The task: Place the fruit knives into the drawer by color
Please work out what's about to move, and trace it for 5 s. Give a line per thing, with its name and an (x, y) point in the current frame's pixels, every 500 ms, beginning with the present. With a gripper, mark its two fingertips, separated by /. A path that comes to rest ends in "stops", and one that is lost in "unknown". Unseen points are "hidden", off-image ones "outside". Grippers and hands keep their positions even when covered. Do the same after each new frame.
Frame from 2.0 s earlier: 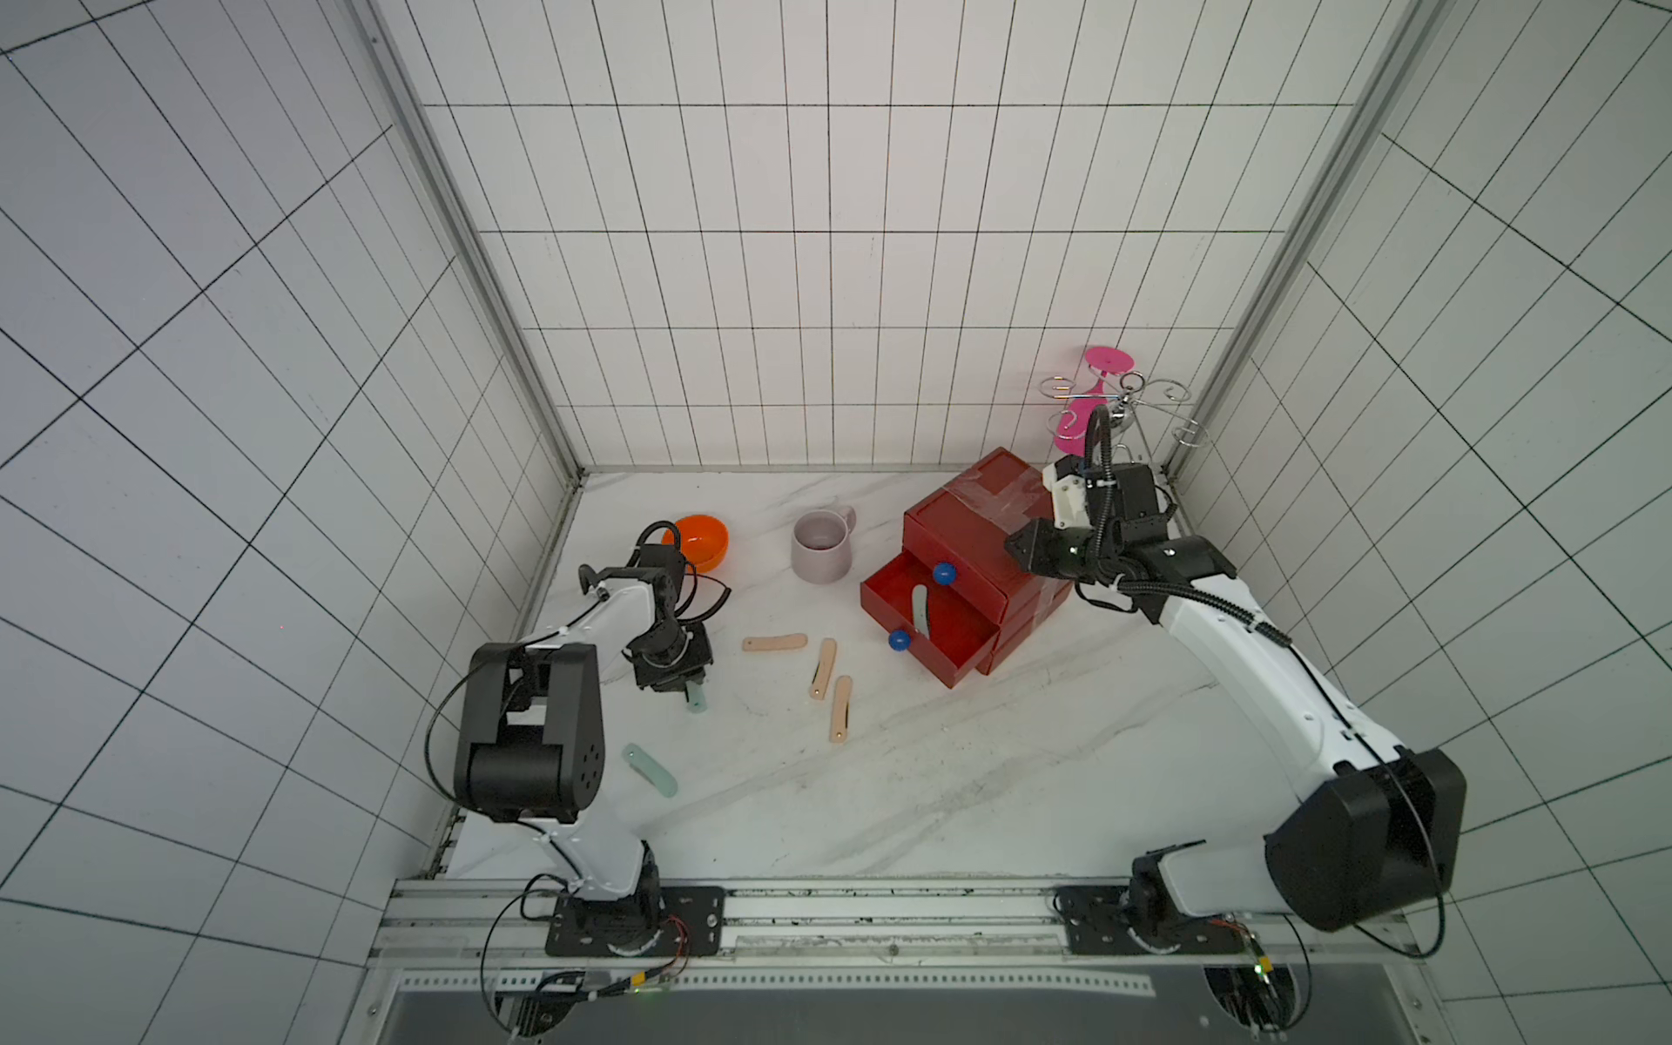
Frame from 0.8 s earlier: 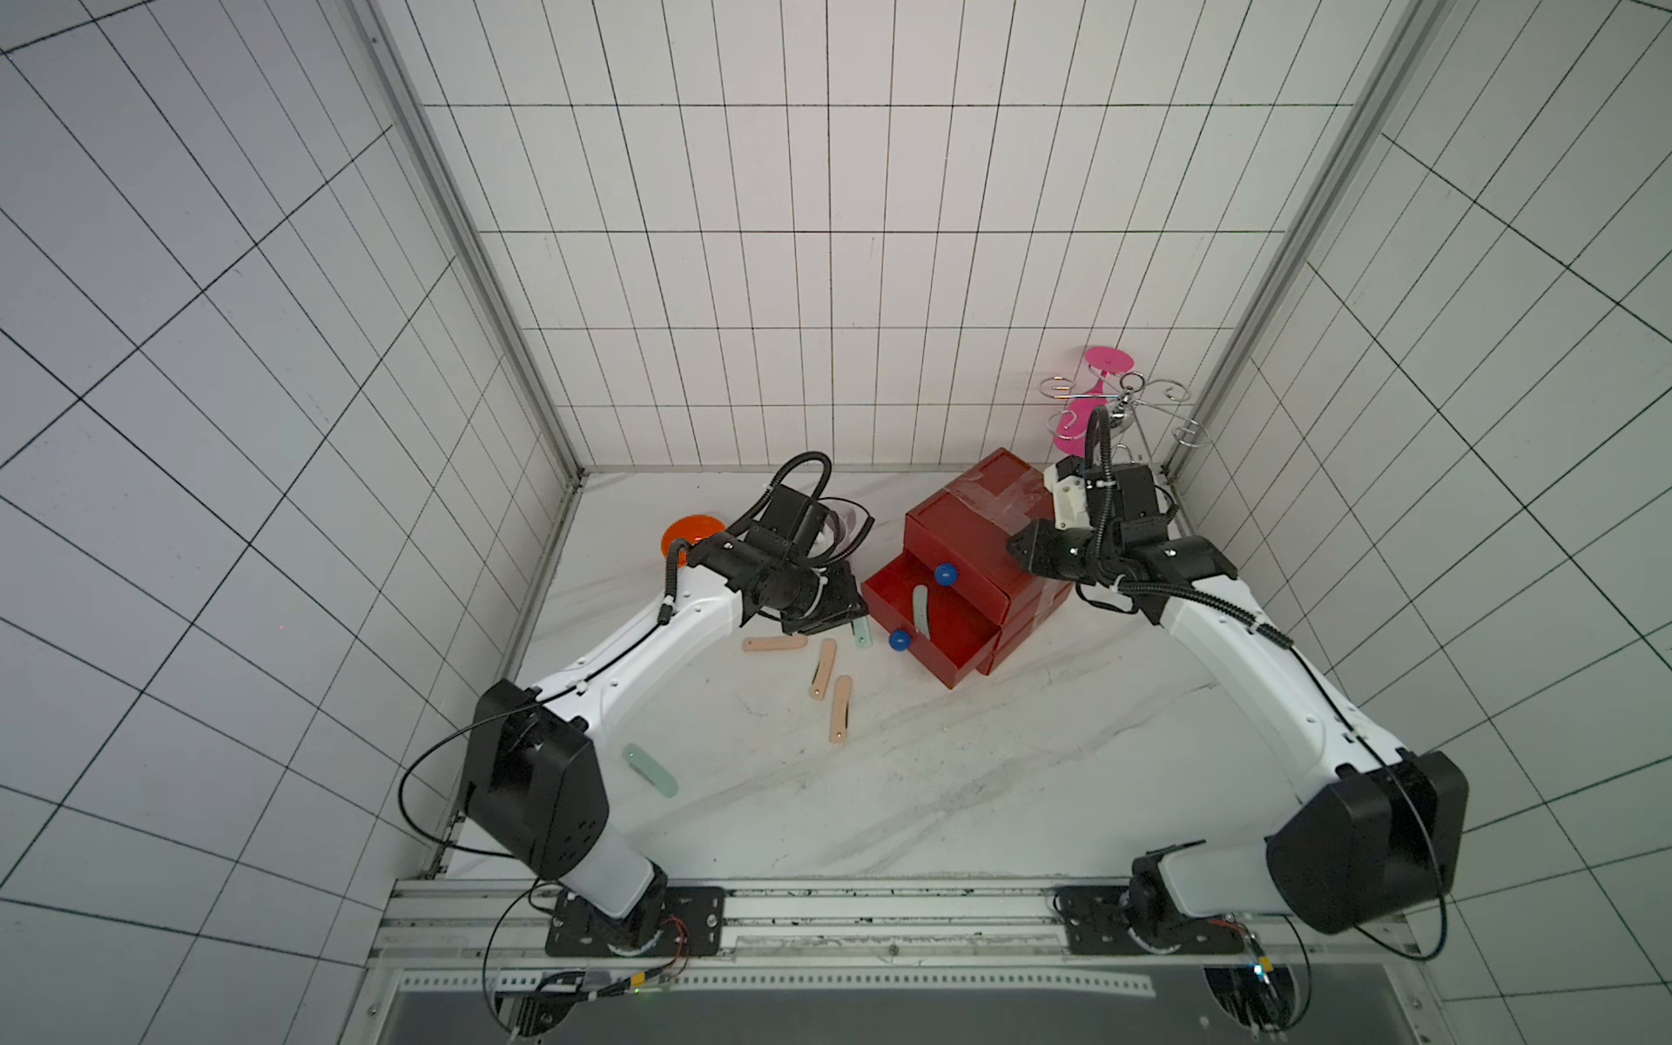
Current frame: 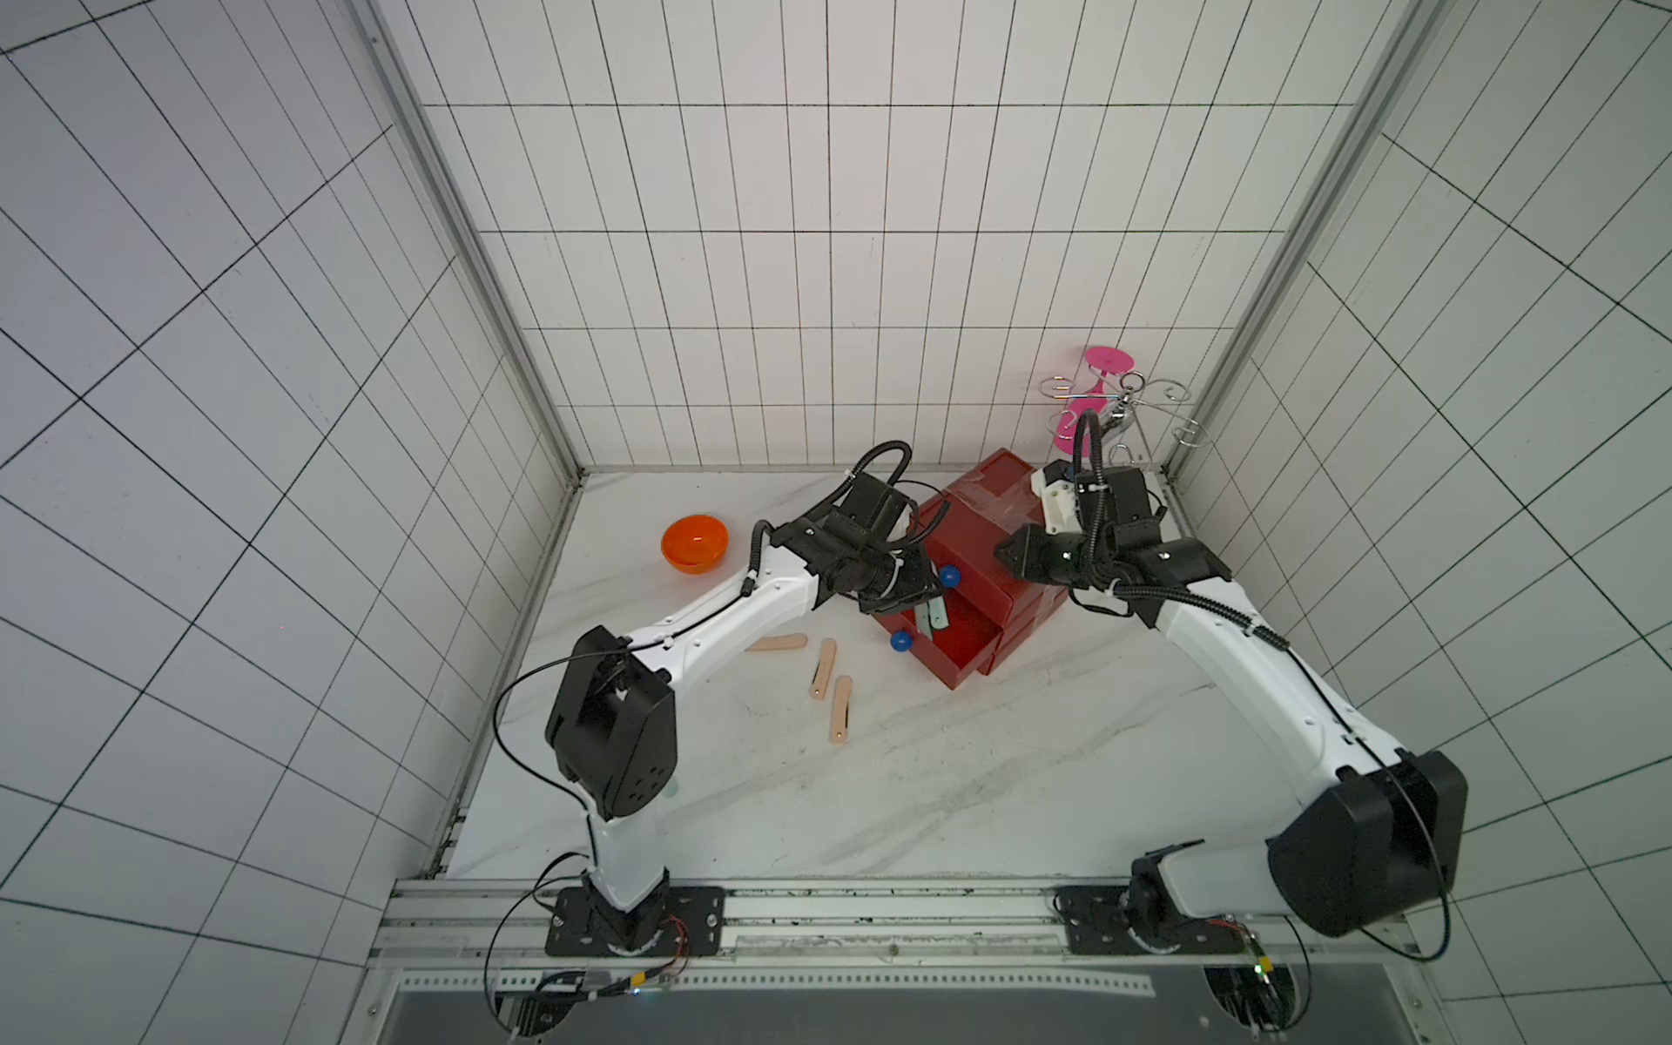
left gripper: (922, 603)/(938, 596) (920, 609)/(935, 601) (920, 614)/(935, 606) (912, 622)/(938, 606) (909, 619)/(935, 603) (787, 660)/(816, 643) (691, 715)/(722, 696) (645, 776)/(673, 756) stops

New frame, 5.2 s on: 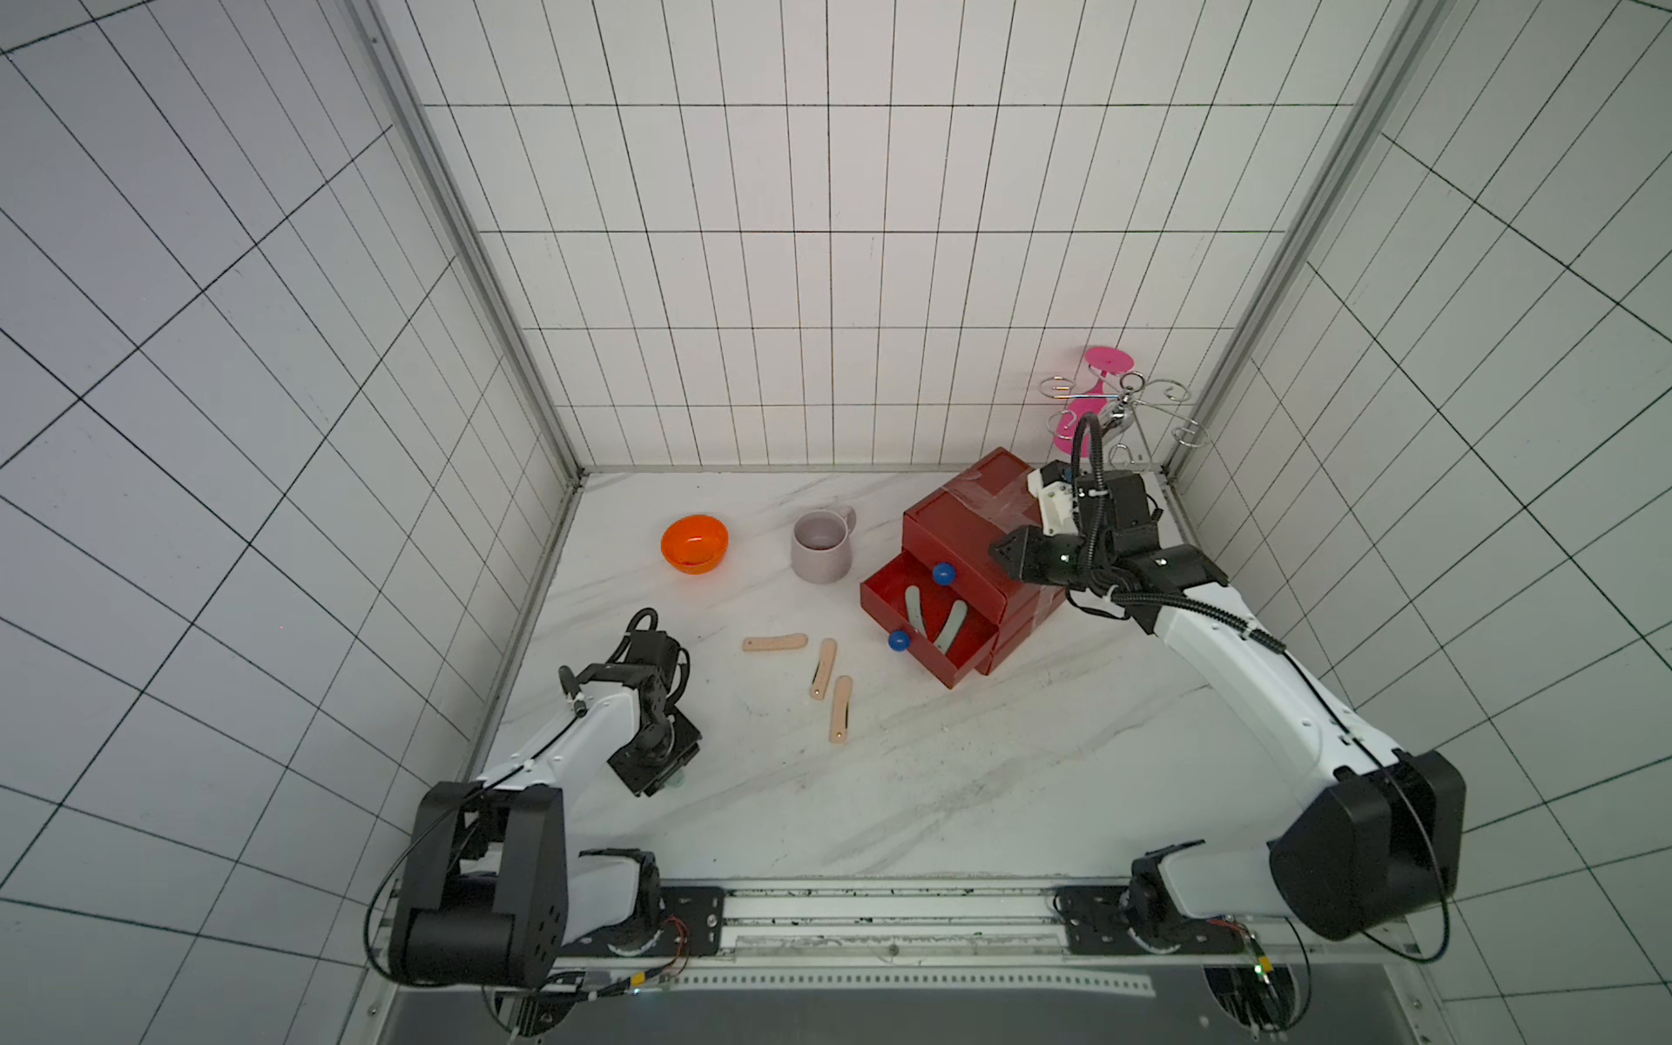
green fruit knife: (656, 765) (663, 761) (669, 758) hidden hidden hidden hidden hidden hidden hidden (930, 630)
left gripper: (648, 776)/(664, 760) (657, 772)/(672, 756) (671, 767)/(687, 752) (723, 759)/(739, 745) (768, 747)/(783, 734) (791, 729)/(806, 716) (816, 687)/(831, 674) (861, 648)/(877, 635) (898, 635)/(912, 622) (918, 633)/(931, 620) (925, 635)/(938, 622)

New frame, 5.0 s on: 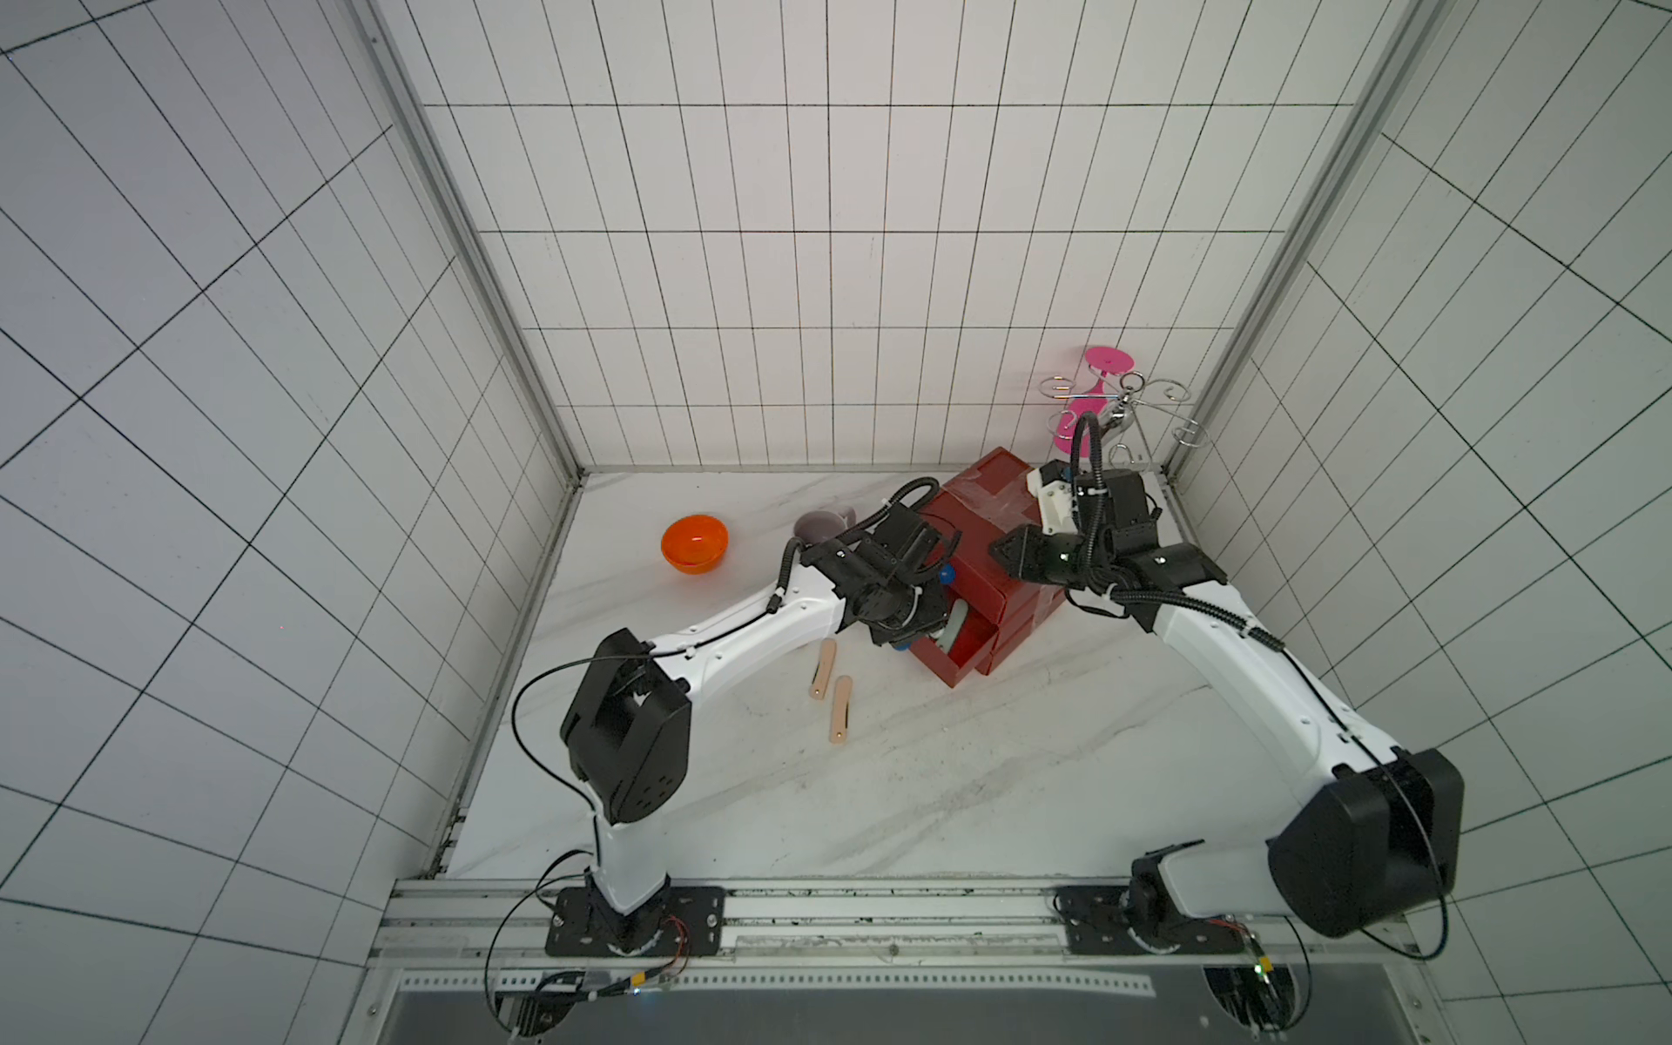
red drawer with blue knob: (930, 619) (930, 619) (930, 619) (930, 619) (930, 619) (937, 614) (948, 605) (956, 598) stops
left gripper: (925, 635)/(938, 622) (916, 635)/(944, 615) (901, 637)/(924, 619) (889, 654)/(906, 637) (898, 657)/(910, 641) (911, 650)/(922, 635) (928, 636)/(938, 622) (940, 628)/(951, 615) (938, 638)/(948, 622) (929, 649)/(935, 630) (925, 651)/(926, 630)

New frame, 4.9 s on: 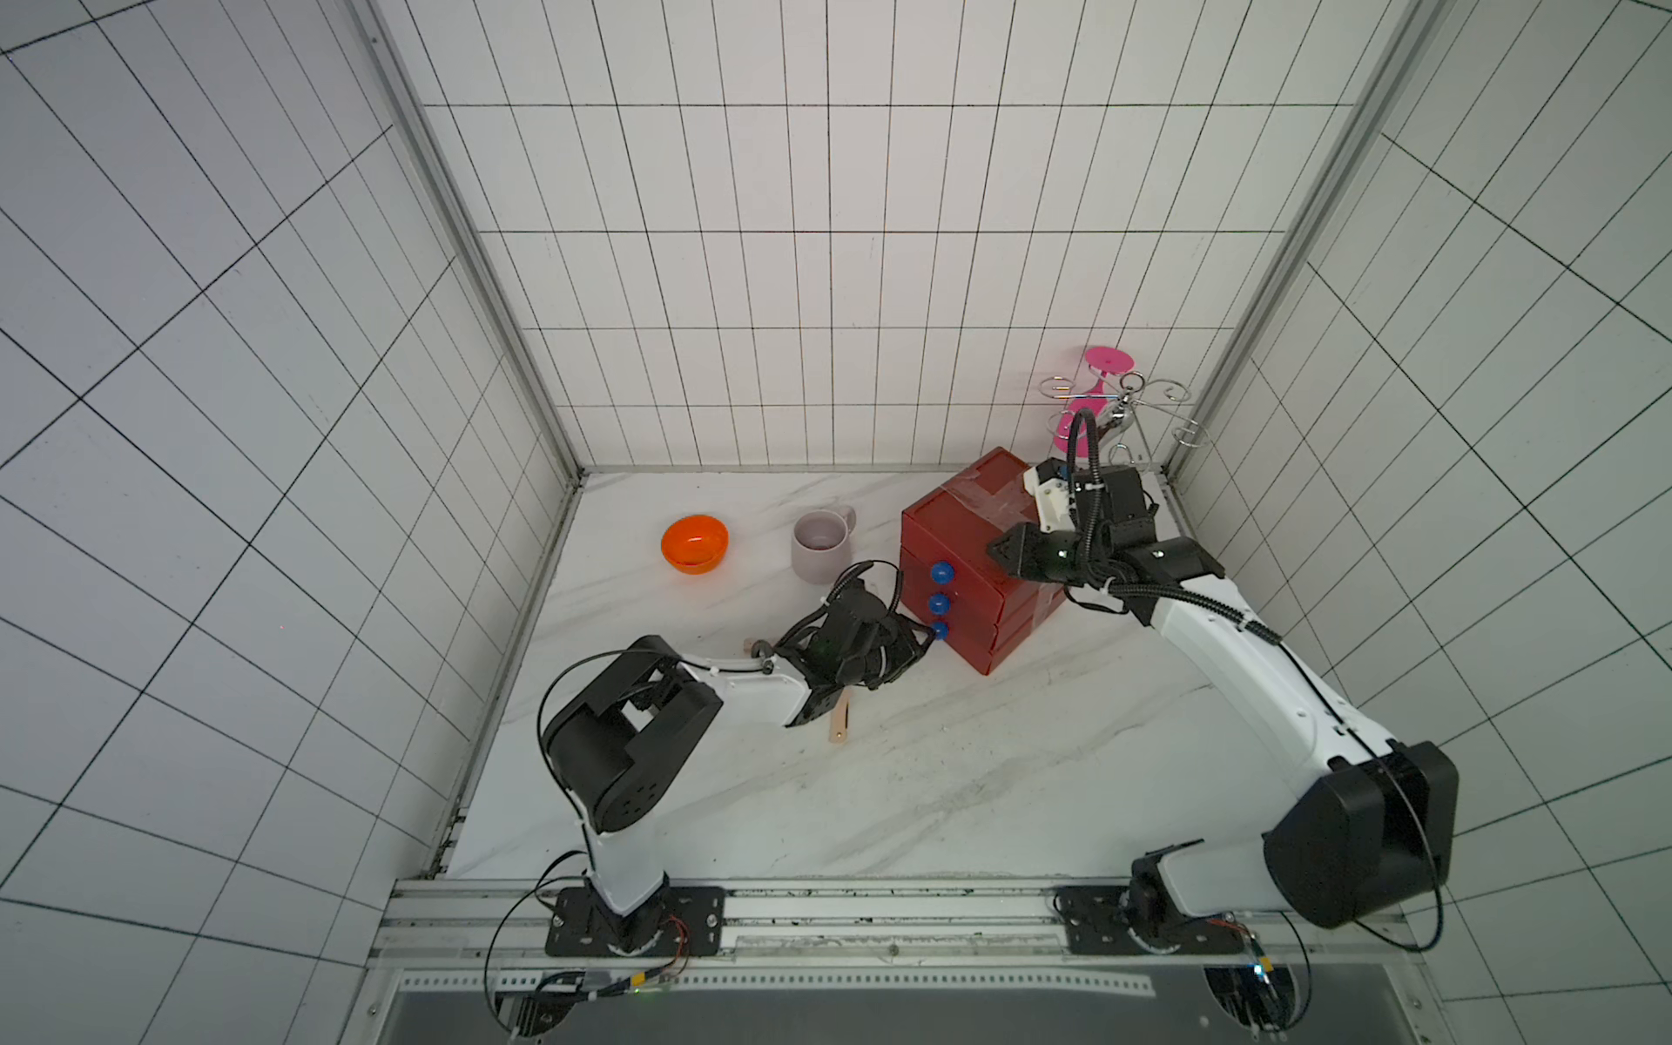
red drawer with blue knob: (956, 624) (956, 624) (956, 624) (956, 624) (952, 626) (933, 636) stops
left gripper: (925, 651)/(927, 630) (927, 653)/(922, 630) (936, 642)/(927, 623) (940, 638)/(930, 622) (935, 638)/(924, 625) (911, 656)/(898, 641) (899, 669)/(885, 653) (898, 673)/(882, 653) (890, 679)/(879, 651) (864, 683)/(870, 662) (819, 711)/(851, 709)

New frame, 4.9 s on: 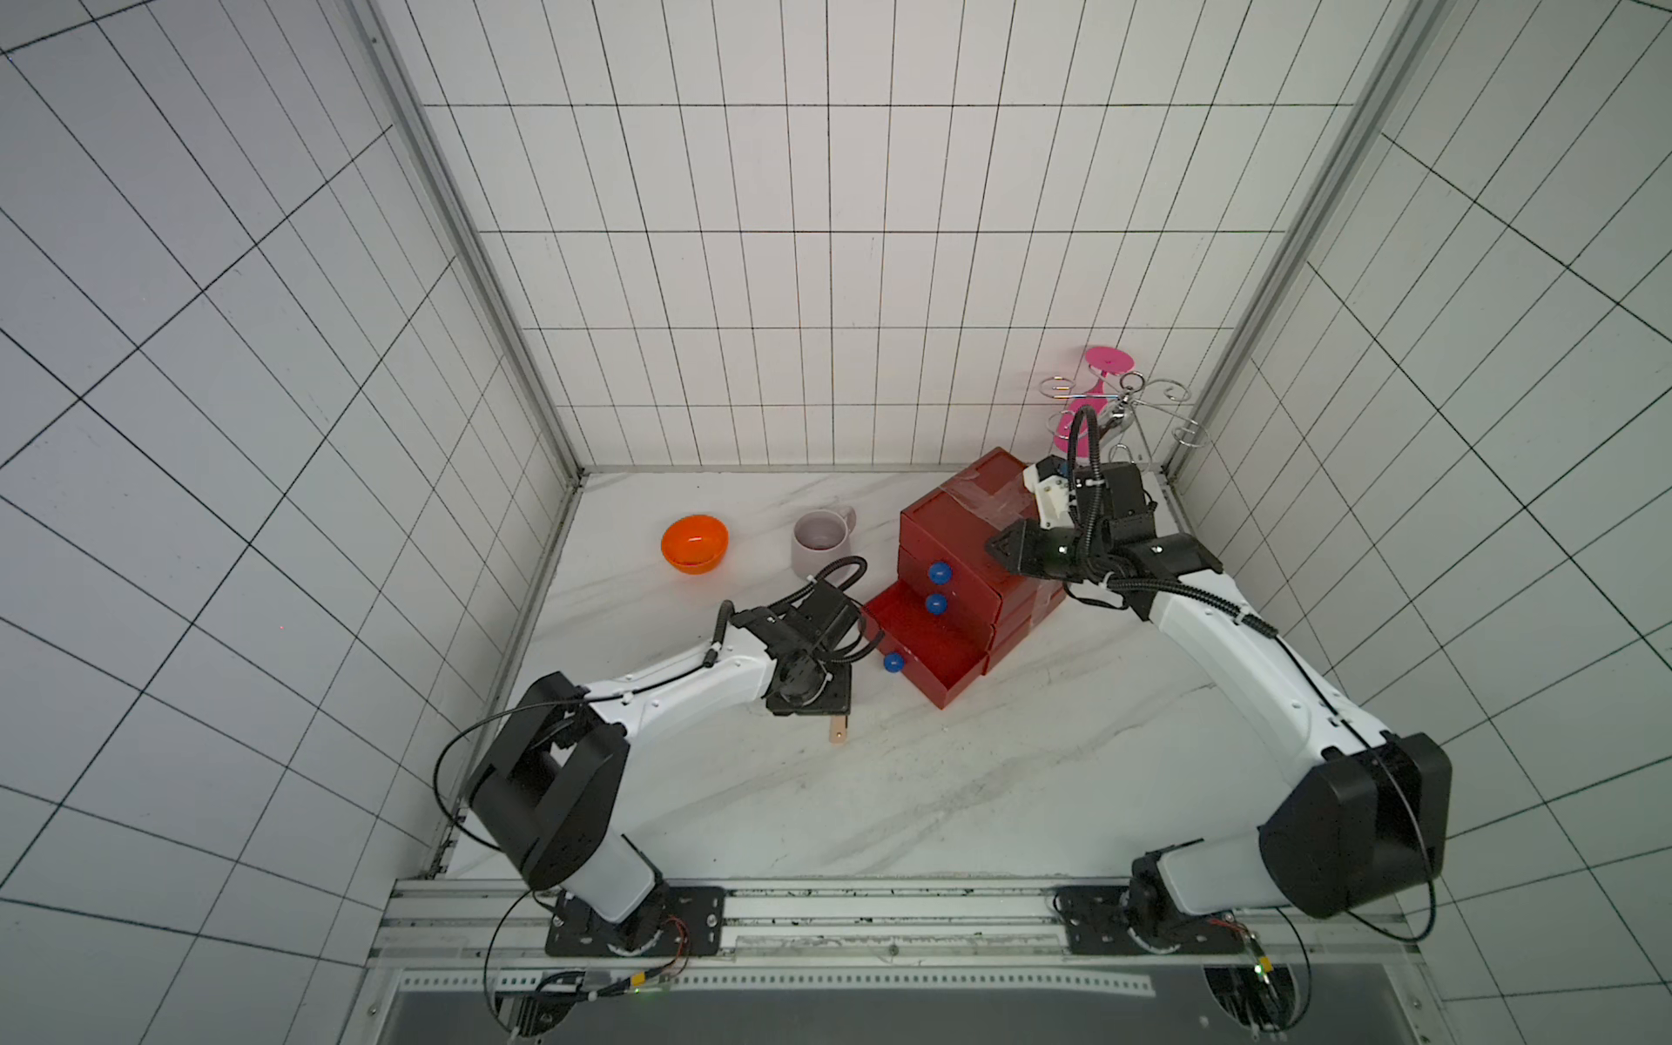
peach fruit knife: (841, 708) (841, 708) (840, 708) (839, 708) (833, 708) (831, 708) (825, 698) (851, 655) (884, 629) (900, 621) (906, 623)
left gripper: (818, 711)/(849, 708) (826, 713)/(857, 713) (827, 713)/(855, 713) (828, 713)/(853, 713) (823, 711)/(845, 713) (820, 711)/(841, 713) (814, 700)/(835, 701) (842, 659)/(861, 654) (876, 634)/(894, 626) (893, 627)/(911, 619) (898, 625)/(917, 618)

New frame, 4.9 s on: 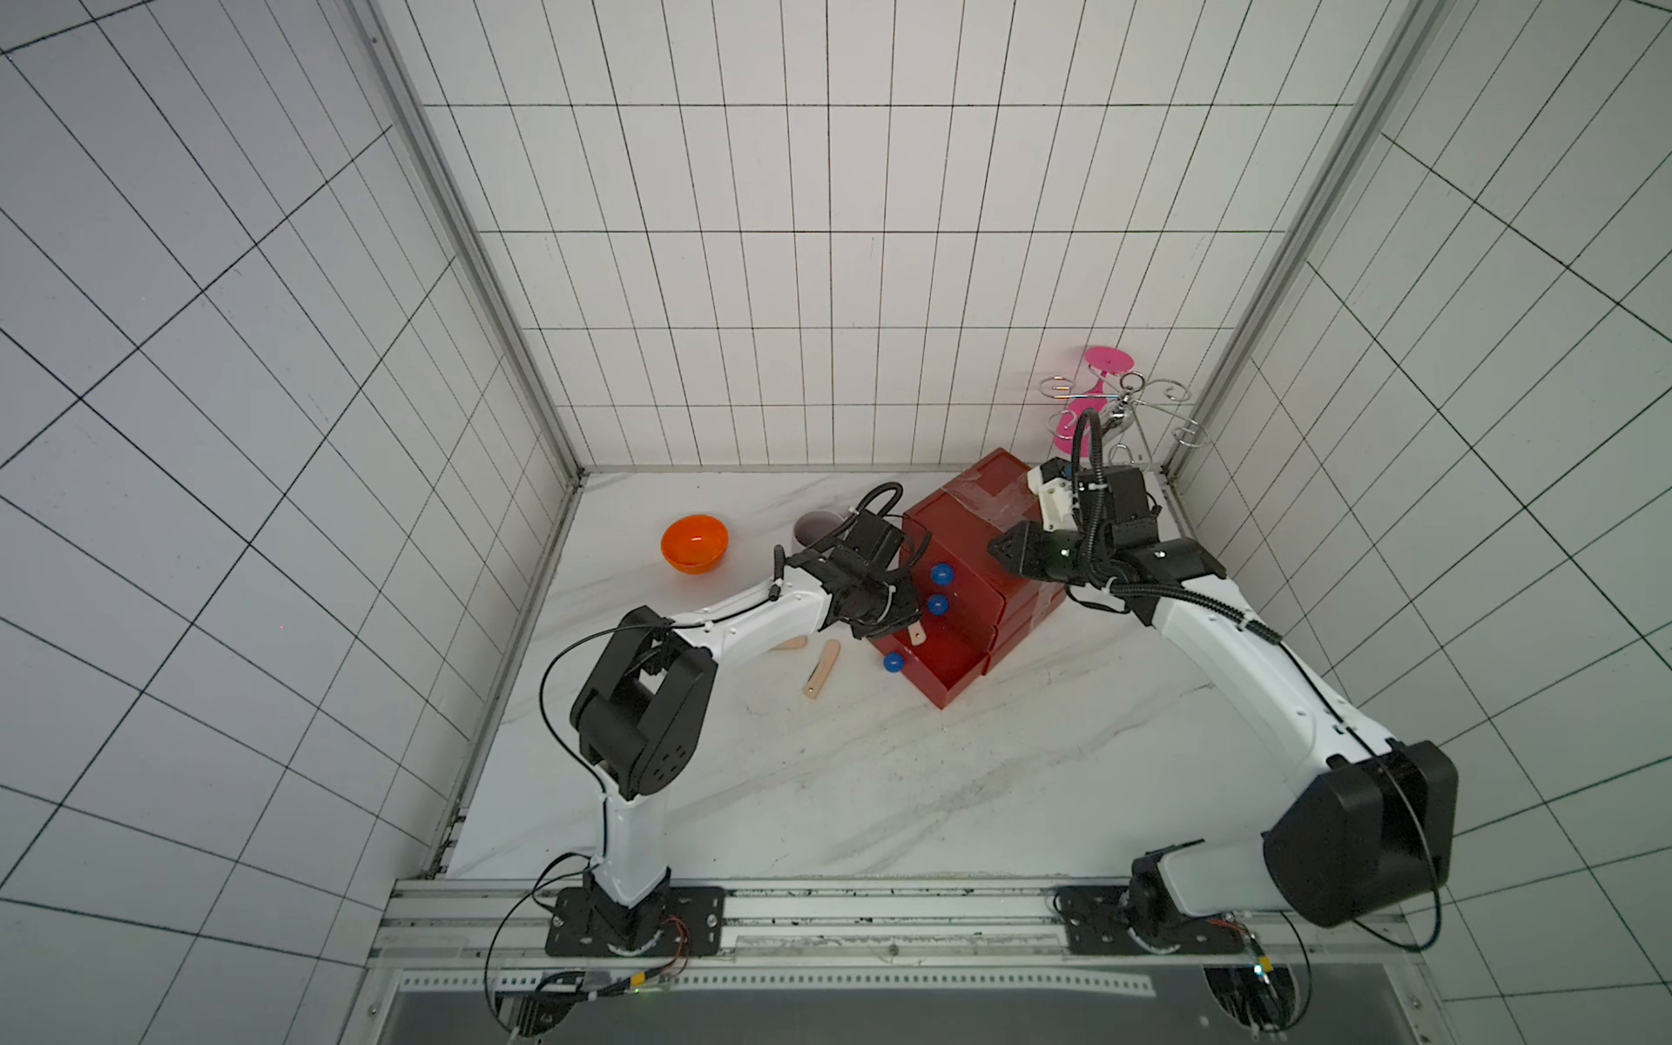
left gripper: (899, 624)/(917, 617) (897, 632)/(915, 624) (893, 636)/(916, 624) (877, 615)/(903, 601) (829, 618)/(858, 610) (801, 651)/(832, 653) (804, 669)/(835, 672) (807, 671)/(834, 676) (800, 676)/(823, 681) stops

